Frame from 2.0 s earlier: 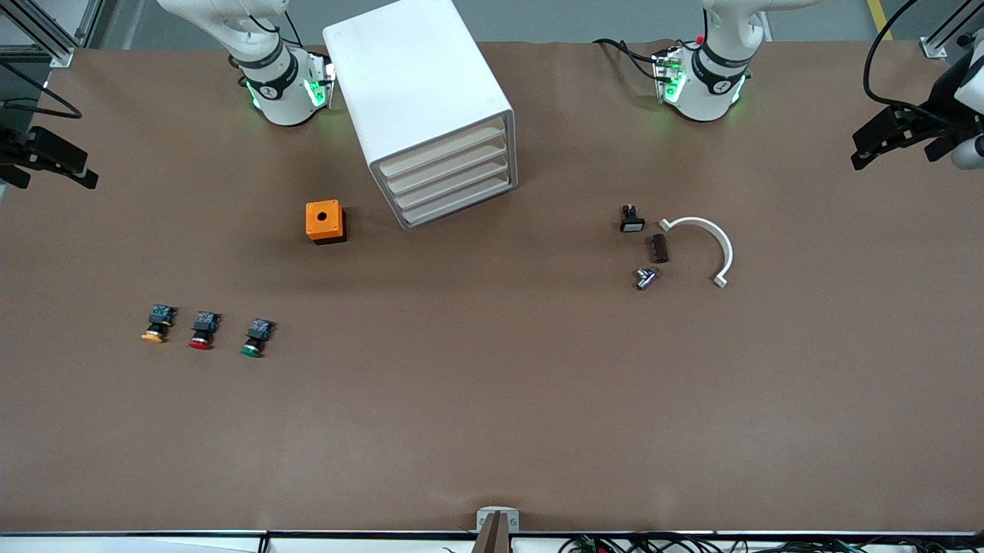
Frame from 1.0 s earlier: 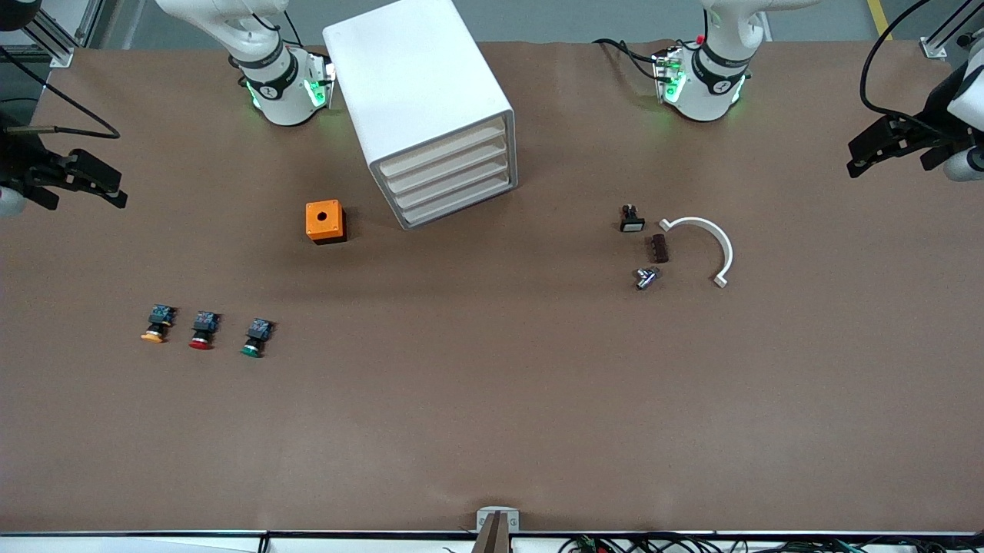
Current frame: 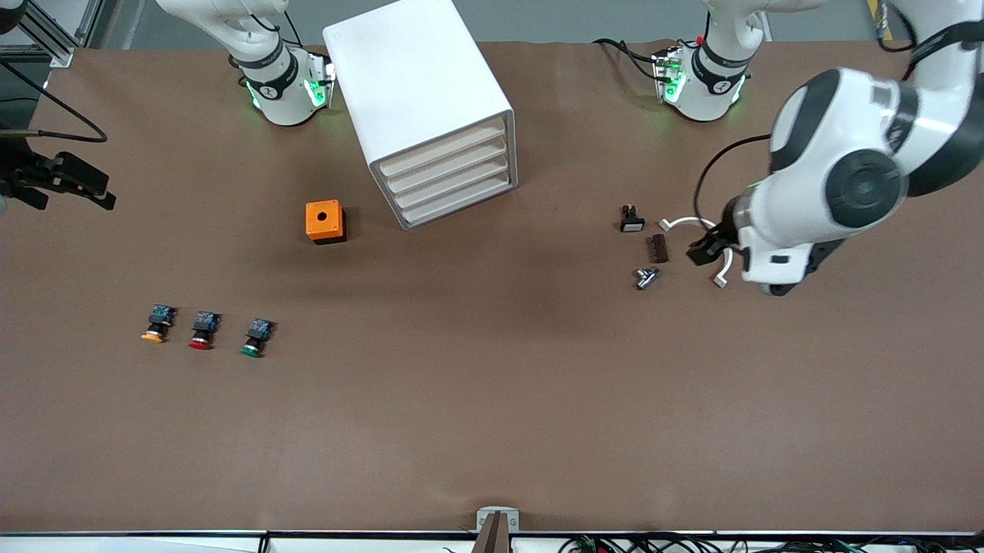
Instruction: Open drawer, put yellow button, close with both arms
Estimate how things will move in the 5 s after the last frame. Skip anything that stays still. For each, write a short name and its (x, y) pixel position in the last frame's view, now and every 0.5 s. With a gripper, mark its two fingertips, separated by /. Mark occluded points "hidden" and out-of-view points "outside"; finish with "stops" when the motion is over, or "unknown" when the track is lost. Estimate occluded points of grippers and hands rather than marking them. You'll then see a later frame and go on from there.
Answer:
yellow push button: (158, 323) (158, 323) (158, 323) (158, 323) (158, 323) (158, 323) (157, 321) (160, 311) (217, 278) (321, 243) (397, 203)
white cabinet drawer: (424, 104) (424, 104) (424, 104) (424, 104) (424, 104) (424, 104) (424, 104) (428, 114) (444, 152) (457, 183) (457, 183)
robot's left gripper: (697, 247)/(737, 211) (620, 254)/(642, 210) (579, 236)/(586, 190) (557, 220)/(557, 174) (518, 196)/(513, 156) (493, 180)/(488, 144) (469, 164)/(465, 134) (457, 154)/(456, 146) (480, 198)/(479, 193) (495, 237)/(492, 221) (571, 304)/(565, 259)
robot's right gripper: (48, 204)/(111, 204) (61, 259)/(118, 262) (66, 301)/(113, 310) (110, 311)/(151, 318) (135, 315)/(174, 321) (145, 315)/(181, 321) (157, 318)/(173, 320) (149, 304)/(165, 308) (219, 266)/(236, 275) (326, 232)/(340, 245) (409, 188)/(421, 202)

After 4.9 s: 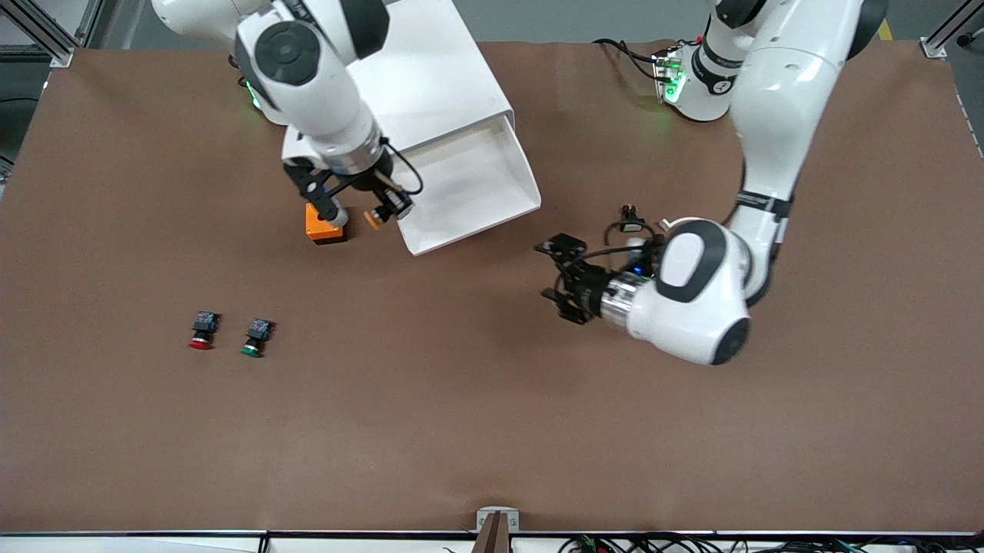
yellow push button: (384, 210) (430, 186) (457, 195) (462, 205) hidden hidden hidden hidden (440, 147) stops
white cabinet drawer: (457, 183) (457, 183) (457, 183) (457, 183) (449, 165) (439, 141) (427, 109) stops
robot's left gripper: (539, 286)/(532, 246) (615, 322)/(619, 272) (597, 300)/(625, 258) (584, 297)/(627, 271) (493, 288)/(534, 267) (449, 242)/(487, 220) (427, 196)/(462, 172) (431, 199)/(466, 173) (556, 298)/(590, 262) (726, 330)/(766, 294) (815, 267)/(876, 249)
robot's right gripper: (389, 200)/(402, 214) (439, 171)/(451, 185) (463, 185)/(474, 200) (457, 180)/(485, 212) (366, 211)/(410, 237) (202, 248)/(257, 259) (88, 242)/(146, 243) (63, 234)/(122, 233) (62, 235)/(121, 234) (50, 206)/(111, 204) (53, 178)/(113, 176)

